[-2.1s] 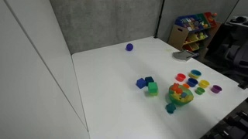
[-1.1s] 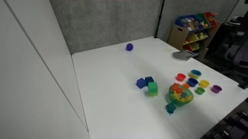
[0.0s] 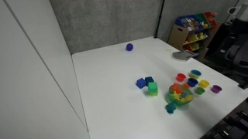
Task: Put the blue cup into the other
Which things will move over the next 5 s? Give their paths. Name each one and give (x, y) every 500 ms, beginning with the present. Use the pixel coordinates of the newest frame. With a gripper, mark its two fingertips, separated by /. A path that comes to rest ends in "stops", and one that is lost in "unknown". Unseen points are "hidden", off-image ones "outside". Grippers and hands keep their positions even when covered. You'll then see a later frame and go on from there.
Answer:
dark blue cup: (192, 82) (192, 82) (192, 82) (192, 82) (192, 82) (192, 82) (192, 82) (192, 82) (194, 77) (196, 71) (201, 67)
gripper: (225, 50)/(220, 56) (217, 61)/(211, 67) (212, 66)/(206, 71) (211, 67)/(205, 72) (208, 70)/(201, 74) (206, 74)/(200, 79) (201, 78)/(195, 82) (197, 80)/(193, 83) (194, 80)/(194, 81) (197, 70)/(196, 71) (205, 66)/(204, 67)

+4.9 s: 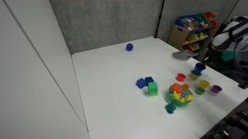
dark blue cup: (200, 67) (203, 68) (200, 68) (198, 71) (198, 73) (198, 74) (197, 75) stops
gripper: (203, 66)/(202, 67) (207, 67)/(206, 67) (204, 67)/(203, 68) (201, 70)/(201, 70) (201, 72)/(201, 72) (203, 73)/(200, 74) (206, 66)/(199, 68) (206, 63)/(197, 65) (211, 64)/(201, 67) (225, 60)/(213, 64) (238, 48)/(226, 53)

